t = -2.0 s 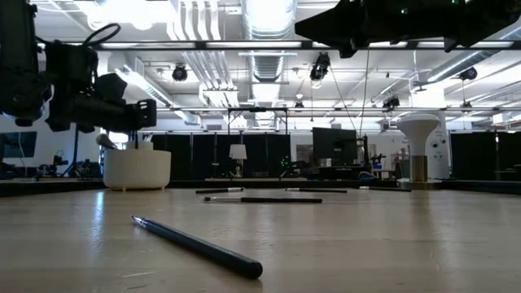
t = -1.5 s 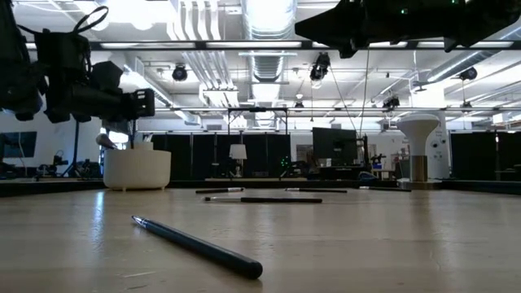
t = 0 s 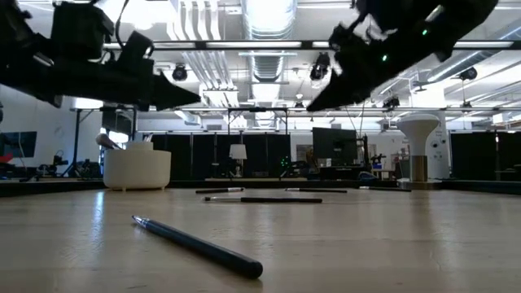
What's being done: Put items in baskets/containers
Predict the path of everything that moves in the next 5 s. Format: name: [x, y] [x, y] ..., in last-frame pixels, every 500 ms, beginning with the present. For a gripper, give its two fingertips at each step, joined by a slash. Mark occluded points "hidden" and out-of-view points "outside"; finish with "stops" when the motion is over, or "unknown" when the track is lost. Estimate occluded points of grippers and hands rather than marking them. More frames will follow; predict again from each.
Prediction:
slim black makeup brush: [316, 190] [316, 190] [316, 190] [316, 190] [318, 190] [323, 186] [332, 167] [316, 99] [292, 70] [272, 56] [270, 55]
robot's left gripper: [199, 99]/[199, 99] [222, 119]/[222, 119] [226, 127]/[226, 127] [227, 127]/[227, 127] [226, 128]/[226, 128] [235, 145]/[235, 145] [237, 134]/[239, 132] [246, 105]/[248, 100] [261, 53]/[259, 45] [264, 46]/[263, 39] [269, 44]/[268, 37]
robot's right gripper: [307, 109]/[308, 109] [305, 144]/[306, 145] [292, 173]/[296, 173] [293, 186]/[297, 185] [298, 191]/[299, 190] [305, 188]/[305, 188] [312, 160]/[312, 160] [299, 82]/[299, 83] [281, 27]/[281, 27] [263, 26]/[263, 27] [262, 23]/[262, 24]

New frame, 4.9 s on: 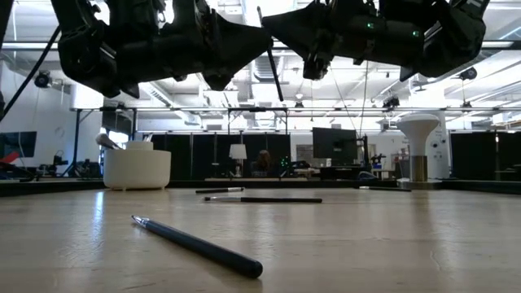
slim black makeup brush: [270, 54] [269, 61] [204, 85] [150, 110] [136, 126] [136, 131] [136, 138] [136, 146] [132, 153] stops
robot's left gripper: [268, 43]/[267, 35] [266, 50]/[267, 49] [203, 77]/[203, 77] [145, 101]/[145, 101] [137, 115]/[138, 115] [135, 122]/[138, 122] [137, 128]/[138, 128] [135, 128]/[142, 128] [133, 111]/[141, 111] [141, 90]/[148, 89] [170, 63]/[172, 59]
robot's right gripper: [263, 23]/[262, 24] [263, 31]/[263, 32] [277, 33]/[278, 37] [279, 33]/[279, 36] [279, 33]/[279, 36] [279, 33]/[279, 36] [279, 33]/[279, 36] [279, 33]/[279, 36] [279, 33]/[279, 36] [279, 34]/[279, 36] [278, 45]/[278, 47]

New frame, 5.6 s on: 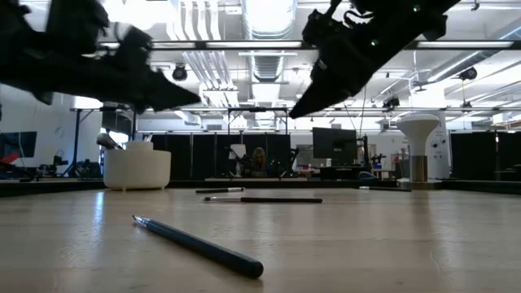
black brush with silver ferrule: [220, 190] [220, 190] [220, 190] [218, 190] [217, 190] [224, 190] [232, 191] [235, 191] stops
robot's left gripper: [199, 100]/[199, 99] [229, 150]/[229, 150] [237, 173]/[243, 174] [231, 191]/[237, 192] [236, 185]/[236, 185] [228, 111]/[228, 111] [184, 95]/[184, 95] [193, 94]/[193, 94] [195, 104]/[195, 104] [195, 106]/[195, 106] [195, 114]/[195, 114]
robot's right gripper: [291, 115]/[292, 115] [323, 152]/[323, 152] [327, 153]/[327, 153] [327, 152]/[327, 151] [327, 152]/[327, 151] [330, 152]/[329, 151] [321, 141]/[320, 141] [292, 133]/[294, 133] [271, 171]/[278, 171] [256, 192]/[263, 192] [264, 193]/[264, 193]

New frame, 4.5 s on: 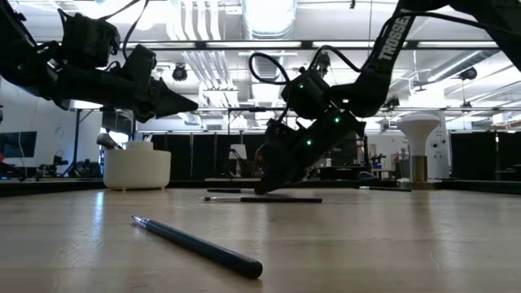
black brush with silver ferrule: [236, 191] [236, 188] [228, 164] [221, 165] [217, 191] [216, 196] [216, 196] [216, 196] [213, 179] [210, 161] [213, 151]
robot's left gripper: [195, 106]/[195, 106] [195, 114]/[195, 114] [205, 109]/[205, 106] [240, 138]/[241, 140] [243, 148]/[243, 151] [234, 159]/[234, 162] [234, 160]/[234, 162] [234, 160]/[234, 162] [235, 158]/[236, 159] stops
robot's right gripper: [256, 192]/[263, 192] [264, 193]/[264, 193] [261, 156]/[261, 156] [261, 144]/[261, 144] [260, 139]/[260, 139] [266, 173]/[267, 172] [263, 196]/[262, 194] [261, 197]/[261, 197] [261, 172]/[261, 172] [256, 156]/[256, 156] [254, 153]/[254, 153]

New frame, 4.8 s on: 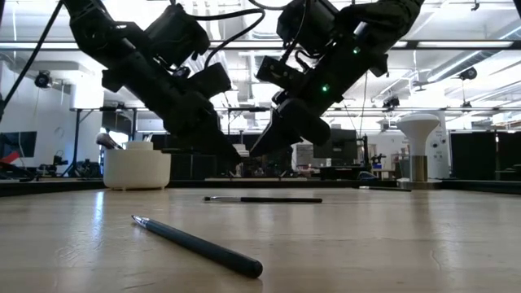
black brush with silver ferrule: [210, 152] [214, 145] [208, 124] [206, 98] [221, 71] [238, 57] [239, 55] [239, 55] [253, 83] [259, 99] [258, 106]
robot's left gripper: [237, 159]/[236, 159] [240, 154]/[240, 154] [233, 127]/[233, 127] [215, 91]/[216, 91] [235, 49]/[235, 48] [260, 44]/[260, 43] [265, 38]/[265, 38] [265, 40]/[265, 39] [274, 70]/[274, 64] [274, 85]/[274, 81] [274, 86]/[274, 85]
robot's right gripper: [253, 152]/[253, 152] [259, 147]/[259, 145] [284, 113]/[286, 109] [294, 100]/[294, 100] [274, 47]/[274, 48] [276, 18]/[276, 27] [269, 19]/[269, 26] [266, 19]/[266, 20] [269, 42]/[269, 42] [269, 60]/[269, 60] [270, 64]/[270, 64]

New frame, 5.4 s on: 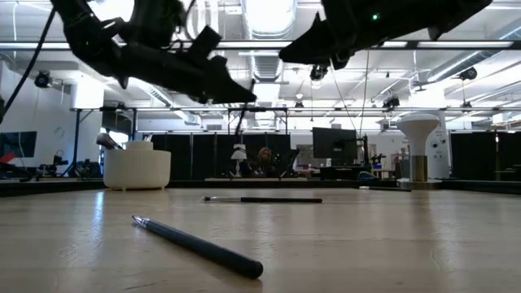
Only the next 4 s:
black brush with silver ferrule: [245, 105] [190, 104] [168, 119] [167, 134] [162, 152] stops
robot's left gripper: [253, 99]/[253, 98] [177, 91]/[178, 91] [172, 110]/[173, 110] [168, 125]/[170, 125] [166, 119]/[170, 119] [195, 97]/[195, 97] [210, 105]/[210, 105] [212, 116]/[212, 116] [211, 121]/[211, 121]
robot's right gripper: [279, 57]/[282, 59] [286, 53]/[288, 55] [286, 56]/[287, 57] [286, 56]/[287, 57] [286, 58]/[287, 59] [281, 77]/[282, 77] [318, 117]/[318, 117] [290, 146]/[290, 146] [299, 194]/[298, 192]

